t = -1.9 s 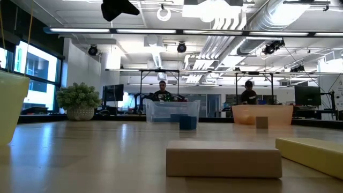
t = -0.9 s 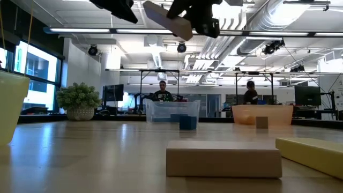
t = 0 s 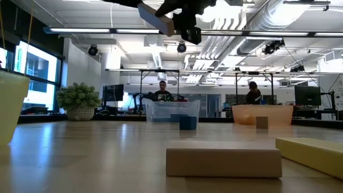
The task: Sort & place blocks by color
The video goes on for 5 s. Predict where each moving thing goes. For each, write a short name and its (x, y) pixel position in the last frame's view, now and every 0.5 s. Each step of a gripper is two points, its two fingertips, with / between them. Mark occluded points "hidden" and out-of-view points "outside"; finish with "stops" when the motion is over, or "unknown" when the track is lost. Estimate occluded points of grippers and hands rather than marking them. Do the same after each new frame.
tan rectangular block: (156, 19) (150, 7) (147, 6) (145, 6) (146, 9) (121, 18) (93, 20) (45, 18) hidden hidden hidden
robot's left gripper: (145, 9)/(134, 7) (145, 2)/outside outside (138, 0)/outside (138, 2)/(136, 1) (120, 12)/(117, 11) (95, 15)/(92, 12) (40, 8)/(37, 4) outside outside outside
robot's right gripper: (157, 18)/(160, 27) (152, 3)/(153, 13) (150, 2)/(151, 12) (149, 1)/(151, 11) outside/(150, 17) (149, 2)/(153, 25) (157, 4)/(158, 27) (164, 9)/(163, 31) stops

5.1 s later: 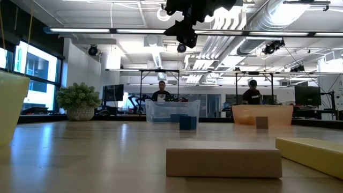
blue cube: (188, 123) (188, 123) (188, 123) (188, 123) (188, 123) (188, 123) (188, 123) (187, 118) (173, 95) (171, 83) (181, 96)
robot's left gripper: outside outside (62, 7)/outside (96, 12)/(95, 3) (103, 21)/(104, 16) (104, 28)/(106, 27) (105, 32)/(106, 31) (107, 37)/(108, 36) (110, 48)/(112, 47) (110, 55)/(114, 53) (115, 51)/(119, 48)
robot's right gripper: (166, 11)/(165, 33) (171, 19)/(171, 40) (174, 47)/(178, 59) (193, 59)/(198, 69) (186, 76)/(193, 83) (178, 101)/(187, 104) (181, 120)/(191, 120) (183, 121)/(188, 121) (164, 98)/(168, 99) (166, 81)/(169, 81) (181, 100)/(183, 101)

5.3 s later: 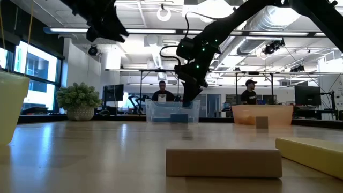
blue cube: (188, 105) (189, 117) (189, 117) (189, 117) (189, 117) (189, 117) (189, 117) (189, 117) (189, 117) hidden hidden
robot's left gripper: (125, 41)/(128, 37) (127, 39)/(130, 34) (128, 37)/(132, 29) (133, 23)/(133, 11) outside (156, 15)/(156, 2) (171, 45)/(173, 34) (177, 67)/(179, 56) (182, 86)/(181, 75) (209, 97)/(207, 86) (208, 139)/(205, 150)
robot's right gripper: (184, 104)/(186, 104) (182, 100)/(186, 100) (179, 75)/(184, 77) (170, 37)/(177, 40) (167, 23)/(175, 28) (178, 26)/(185, 28) (180, 27)/(187, 29) stops

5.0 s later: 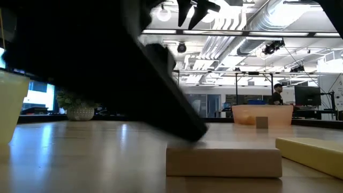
tan rectangular block: (223, 160) (240, 165) (220, 127) (172, 70) (98, 51) (50, 46) hidden hidden hidden hidden hidden
robot's left gripper: (208, 139)/(205, 150) (215, 168)/(215, 191) (205, 150)/(204, 155) (163, 75)/(163, 74) (98, 52)/(95, 51) (26, 63)/(18, 63) outside outside outside outside (59, 29)/(47, 24)
robot's right gripper: (180, 27)/(189, 30) (181, 27)/(189, 30) (181, 28)/(190, 30) (183, 29)/(191, 31) (185, 29)/(192, 31) (185, 29)/(192, 31) (185, 29)/(192, 31) (184, 29)/(192, 31) (185, 27)/(191, 32) (193, 27)/(199, 31) (194, 20)/(200, 25)

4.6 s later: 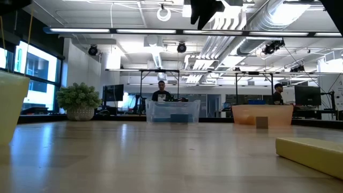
yellow rectangular block: (317, 155) (317, 155) (317, 155) (317, 155) (317, 155) (317, 155) (317, 155) (316, 154) (303, 151) (248, 122) (212, 97)
robot's left gripper: outside (66, 28)/(56, 24) (80, 27)/(75, 24) (82, 34)/(78, 32) stops
robot's right gripper: (193, 25)/(199, 30) (197, 24)/(203, 29) (218, 50)/(225, 52) (223, 36)/(239, 41) (246, 7)/(272, 16) (255, 15)/(303, 28) (301, 91)/outside (310, 158)/outside (298, 147)/(314, 144) (241, 120)/(249, 117) (211, 97)/(216, 95)

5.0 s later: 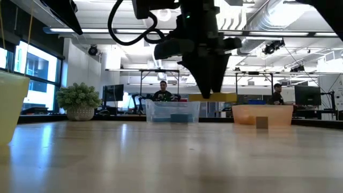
yellow rectangular block: (212, 97) (199, 80) (204, 67) (221, 68) (240, 85) (257, 104) (261, 115) hidden hidden hidden hidden
robot's left gripper: (82, 35)/(80, 32) (82, 35)/(81, 32) (82, 35)/(82, 32) (87, 37)/(90, 34) (87, 41)/(92, 39) (90, 41)/(96, 39) stops
robot's right gripper: (211, 97)/(216, 95) (196, 82)/(199, 80) (203, 66)/(205, 65) (219, 68)/(221, 66) (242, 86)/(245, 85) (255, 104)/(258, 103) (260, 109)/(265, 107) (256, 102)/(263, 101) (244, 86)/(252, 87) (249, 87)/(256, 88) (260, 103)/(262, 104)

